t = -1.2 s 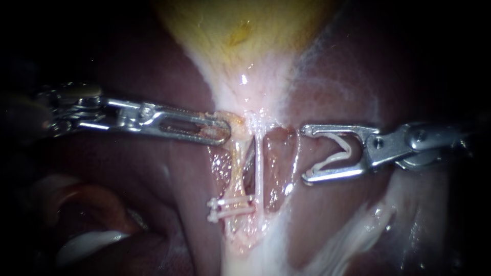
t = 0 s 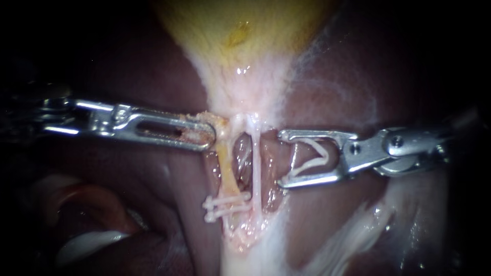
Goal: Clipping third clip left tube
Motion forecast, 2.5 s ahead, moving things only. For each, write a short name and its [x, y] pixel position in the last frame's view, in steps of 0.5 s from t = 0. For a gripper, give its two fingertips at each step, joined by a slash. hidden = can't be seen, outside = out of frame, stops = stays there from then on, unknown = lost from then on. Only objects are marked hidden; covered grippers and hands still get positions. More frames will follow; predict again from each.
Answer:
white surgical clip: [308, 159] [269, 173] [238, 181] [229, 176] [226, 168] [224, 163]
right gripper: [279, 135]/[278, 183] [244, 150]/[242, 197] [213, 160]/[211, 204] [204, 161]/[202, 193] [200, 159]/[199, 178] [197, 159]/[196, 169]

